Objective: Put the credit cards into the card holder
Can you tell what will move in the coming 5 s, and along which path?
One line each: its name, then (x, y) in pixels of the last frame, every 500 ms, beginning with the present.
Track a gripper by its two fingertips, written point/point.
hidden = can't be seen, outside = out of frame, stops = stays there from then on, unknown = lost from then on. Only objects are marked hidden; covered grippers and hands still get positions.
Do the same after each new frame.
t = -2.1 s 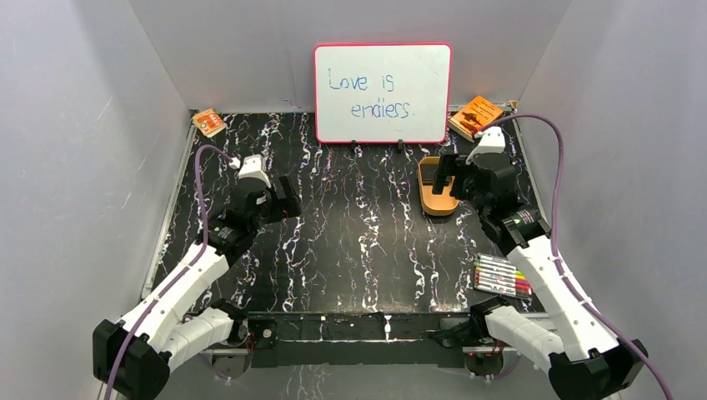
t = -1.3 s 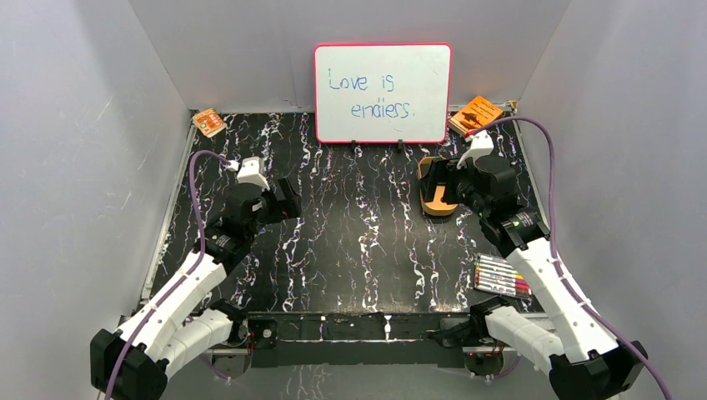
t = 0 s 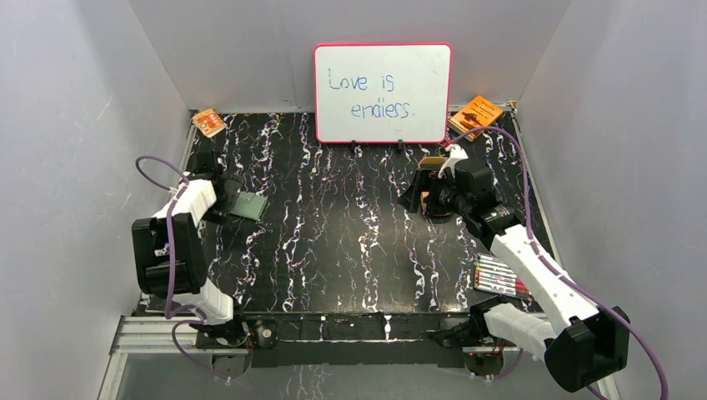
green card holder: (247, 206) (248, 204) (267, 199) (299, 192) (302, 190) (301, 190) (301, 190) (300, 190) (300, 191) (315, 214) (337, 243)
robot's left gripper: (230, 220)/(240, 191) (227, 216)/(236, 192) (249, 203)/(259, 188) (299, 209)/(313, 201) (280, 214)/(305, 197) (259, 222)/(285, 204) (256, 230)/(283, 213) (256, 230)/(283, 213) (256, 230)/(283, 213) (259, 231)/(286, 215) (295, 242)/(318, 231)
robot's right gripper: (399, 199)/(423, 200) (399, 193)/(423, 193) (402, 195)/(427, 194) (406, 211)/(432, 209) (373, 209)/(395, 206) (327, 183)/(345, 182) (313, 179)/(327, 180) (311, 184)/(321, 185) (318, 193)/(319, 193) (340, 222)/(340, 222) (361, 246)/(368, 247)

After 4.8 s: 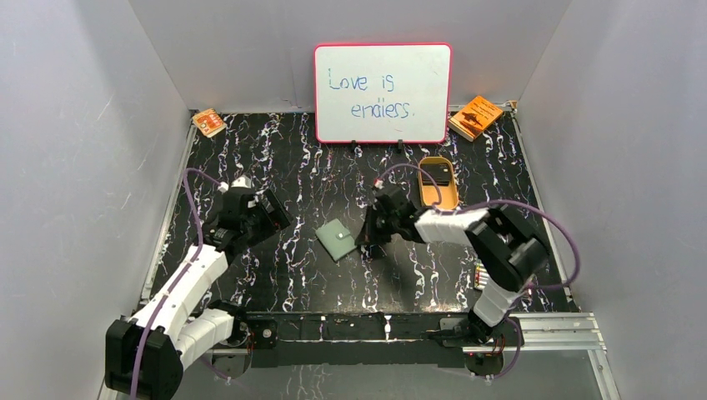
robot's left gripper: (268, 232)/(293, 218) (309, 250)/(332, 240) (319, 252)/(335, 243) (325, 244)/(336, 239) (328, 234)/(336, 229) (334, 237)/(335, 235) stops
robot's right gripper: (356, 242)/(356, 242) (363, 246)/(370, 246) (362, 254)/(365, 253) (359, 260)/(362, 259) (359, 241)/(364, 240) (345, 243)/(355, 242) (342, 245)/(355, 242) (342, 246)/(357, 242) (346, 244)/(356, 241) (350, 242)/(353, 241) (355, 240)/(356, 239)

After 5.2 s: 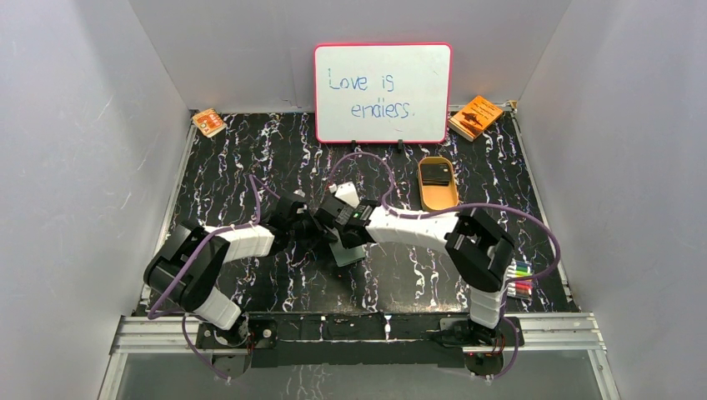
robot's right gripper: (356, 239)/(357, 239) (376, 242)/(380, 241) (356, 244)/(379, 242) (360, 238)/(372, 237) (364, 244)/(367, 244) (364, 239)/(364, 239) (361, 246)/(361, 246) (357, 241)/(357, 241) (358, 243)/(358, 243) (363, 247)/(363, 247) (373, 258)/(373, 258)

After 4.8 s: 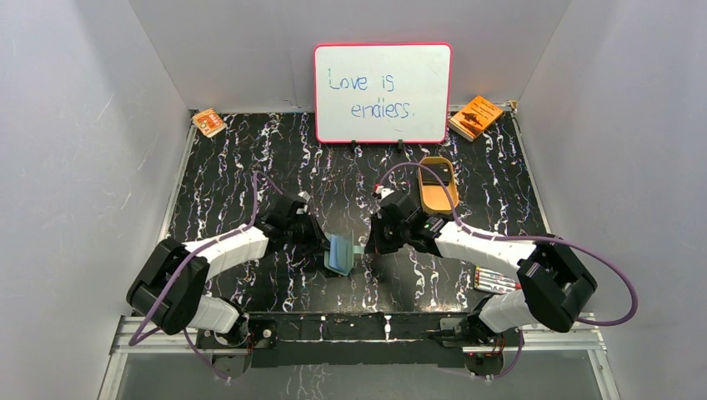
robot's left gripper: (332, 249)/(334, 248) (331, 233)/(333, 232) (329, 241)/(332, 240) (331, 242)/(333, 241) (329, 249)/(331, 248) (323, 256)/(327, 255) (309, 249)/(332, 243) (341, 228)/(348, 225) (332, 259)/(334, 258) stops
robot's right gripper: (367, 250)/(367, 250) (374, 255)/(374, 255) (373, 247)/(373, 247) (372, 255)/(399, 252) (358, 253)/(373, 252) (355, 259)/(366, 259) (358, 258)/(368, 258) (358, 257)/(368, 257) (358, 257)/(369, 256) (363, 259)/(374, 259) (362, 261)/(373, 261)

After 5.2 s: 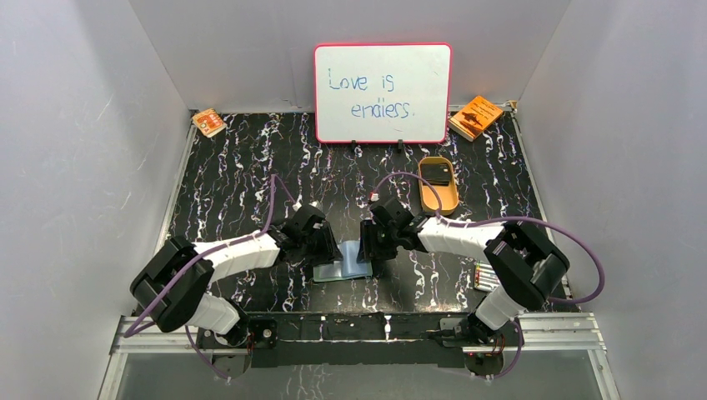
green card holder: (341, 261) (339, 261) (339, 261) (340, 261) (340, 261) (340, 261) (340, 261) (340, 261) (341, 261) (370, 256) (368, 253)
robot's left gripper: (332, 260)/(341, 257) (329, 260)/(348, 254) (335, 257)/(349, 253) (338, 256)/(340, 255) (338, 256)/(340, 255) (338, 256)/(340, 256) (338, 256)/(340, 255) (337, 256)/(339, 255) (320, 257)/(341, 252) (321, 248)/(346, 240) (331, 245)/(354, 237)
robot's right gripper: (358, 260)/(371, 260) (357, 260)/(370, 260) (356, 260)/(369, 260) (356, 260)/(370, 260) (363, 252)/(374, 252) (353, 249)/(365, 249) (354, 252)/(365, 252) (348, 254)/(354, 254) (354, 254)/(354, 254) (373, 243)/(373, 243) (368, 248)/(368, 248)

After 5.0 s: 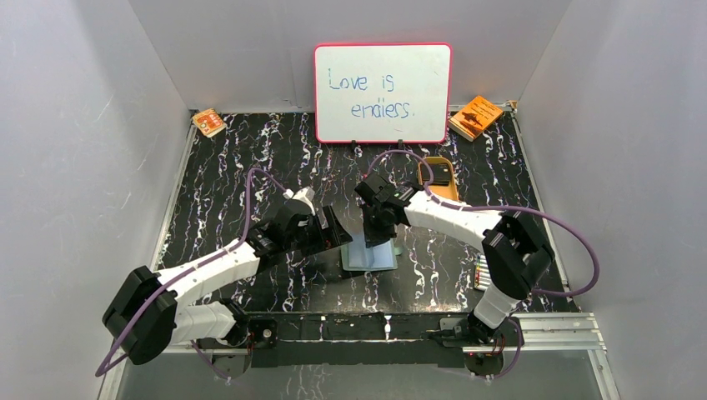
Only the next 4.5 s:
green card holder: (368, 253) (363, 257) (360, 258) (359, 262) (357, 265) (351, 265) (346, 265) stops
robot's left gripper: (328, 246)/(351, 238) (335, 247)/(358, 239) (336, 253)/(349, 249) (336, 255)/(342, 253) (335, 254)/(340, 253) (328, 255)/(341, 251) (315, 257)/(339, 250) (306, 254)/(333, 247) (301, 233)/(328, 225) (322, 239)/(345, 232)
robot's right gripper: (369, 245)/(369, 245) (362, 250)/(362, 250) (362, 252)/(362, 252) (365, 261)/(374, 261) (366, 251)/(380, 250) (361, 265)/(371, 264) (362, 261)/(374, 260) (357, 253)/(371, 252) (413, 182)/(430, 193) (428, 180)/(437, 200)

